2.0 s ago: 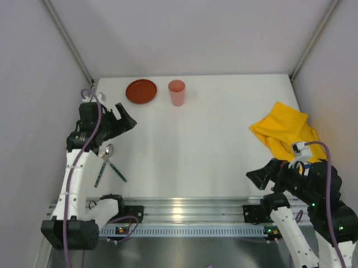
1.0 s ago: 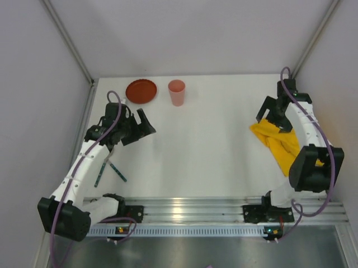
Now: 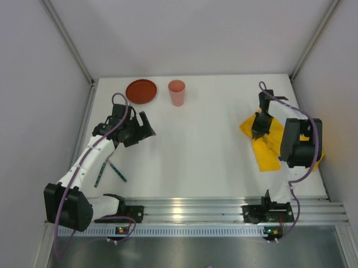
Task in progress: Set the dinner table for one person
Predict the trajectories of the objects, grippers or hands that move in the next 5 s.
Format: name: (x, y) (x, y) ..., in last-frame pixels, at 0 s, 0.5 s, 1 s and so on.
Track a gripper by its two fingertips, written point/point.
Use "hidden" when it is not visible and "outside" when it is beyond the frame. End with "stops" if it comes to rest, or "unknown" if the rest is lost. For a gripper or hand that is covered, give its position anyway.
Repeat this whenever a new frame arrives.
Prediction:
yellow cloth placemat: (279, 140) (212, 131) (202, 130) (202, 130) (201, 130) (199, 131) (198, 141) (197, 150) (197, 150) (197, 150) (195, 148)
robot's left gripper: (138, 141)/(154, 134) (140, 137)/(156, 130) (158, 158)/(174, 155) (169, 157)/(184, 154) (179, 156)/(179, 156) (175, 157)/(175, 157) (150, 156)/(150, 156) (134, 167)/(152, 158) (139, 147)/(156, 141) (153, 140)/(165, 136) (162, 138)/(162, 138)
robot's right gripper: (253, 138)/(254, 138) (194, 119)/(208, 127) (227, 119)/(242, 128) (242, 127)/(258, 135) (223, 135)/(239, 139) (232, 138)/(232, 138) (250, 155)/(251, 155) (241, 158)/(260, 167) (234, 125)/(251, 132) (213, 120)/(228, 126) (218, 126)/(218, 126)

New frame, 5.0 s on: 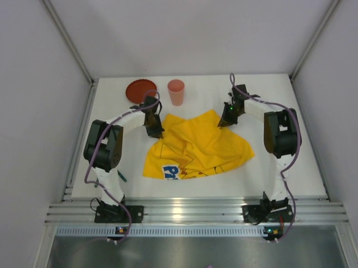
pink cup: (176, 92) (176, 92) (176, 92) (176, 92) (176, 92) (176, 92) (176, 92) (174, 94) (181, 102) (197, 117) (209, 121)
robot's left gripper: (161, 138)/(161, 138) (146, 143)/(146, 143) (135, 136)/(151, 131) (150, 139)/(164, 133) (156, 147)/(169, 142) (155, 118)/(169, 113) (158, 91)/(172, 86) (164, 93)/(166, 92) (172, 99)/(172, 99) (186, 110)/(187, 110) (175, 113)/(193, 113)
robot's right gripper: (219, 126)/(220, 126) (243, 127)/(243, 127) (234, 126)/(250, 133) (231, 133)/(232, 133) (224, 154)/(224, 154) (218, 134)/(231, 140) (224, 147)/(238, 153) (226, 148)/(240, 153) (210, 110)/(223, 114) (197, 116)/(204, 117) (213, 124)/(215, 124)

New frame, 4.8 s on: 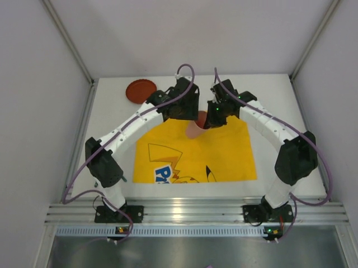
pink cup: (197, 125) (227, 115) stops
dark red plate: (141, 91) (141, 91) (141, 91) (141, 91) (141, 91) (149, 93) (168, 102) (185, 137) (189, 146) stops
robot's left gripper: (181, 116)/(194, 116) (153, 112)/(171, 108) (134, 110)/(149, 103) (125, 109)/(138, 101) (128, 107)/(138, 99) (133, 101)/(133, 101) (161, 109)/(161, 109) (171, 145)/(172, 145) (135, 138)/(152, 130) (103, 167)/(114, 153) (103, 171)/(114, 158)
robot's right gripper: (205, 127)/(206, 127) (234, 119)/(235, 119) (233, 119)/(238, 119) (236, 104)/(245, 106) (252, 124)/(262, 127) (254, 126)/(264, 129) (252, 124)/(260, 126) (250, 131)/(259, 134) (248, 134)/(258, 137) (245, 138)/(261, 142) (244, 149)/(260, 153)

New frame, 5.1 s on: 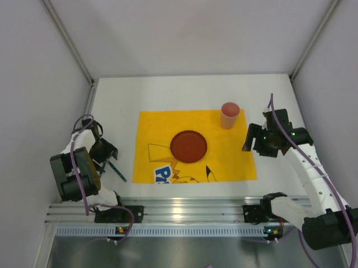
green-handled fork: (112, 166) (114, 162) (110, 133) (130, 137) (150, 142) (154, 146) stops
green-handled spoon: (104, 164) (106, 160) (94, 150) hidden (95, 146) (95, 146) (95, 146) (95, 145) (94, 142) (92, 140) (105, 131)
robot's left gripper: (104, 171)/(116, 160) (112, 161)/(113, 161) (108, 132)/(108, 131) (136, 140)/(137, 139) (151, 141)/(151, 141) (149, 145)/(158, 144) (106, 140)/(116, 135) (87, 151)/(97, 145) (90, 152)/(98, 146) (96, 146)/(98, 145) (99, 143)/(99, 143)
robot's right gripper: (244, 149)/(260, 153) (244, 147)/(261, 151) (245, 145)/(261, 150) (245, 145)/(260, 150) (245, 146)/(261, 150) (244, 146)/(261, 150) (242, 147)/(259, 151) (239, 146)/(255, 150) stops

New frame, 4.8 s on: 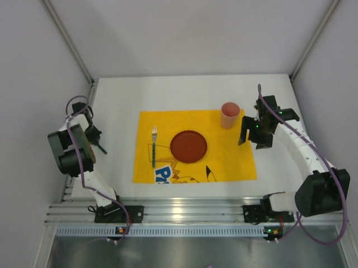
green-handled spoon: (92, 139) (129, 116) (200, 122) (216, 137) (220, 143) stops
robot's left gripper: (98, 144)/(98, 144) (132, 121)/(132, 121) (202, 126)/(202, 126) (217, 143)/(217, 143) (220, 149)/(222, 149) (218, 148)/(226, 147) (171, 124)/(189, 124) (110, 141)/(128, 136) (112, 137)/(128, 133) (118, 133)/(135, 131) (118, 133)/(136, 131)
robot's right gripper: (239, 144)/(256, 147) (243, 141)/(260, 145) (250, 148)/(268, 153) (254, 157)/(273, 163) (254, 159)/(272, 164) (253, 159)/(271, 164) (253, 138)/(273, 141) (249, 142)/(267, 143) (247, 143)/(265, 142) (241, 139)/(259, 139) (241, 140)/(260, 143)

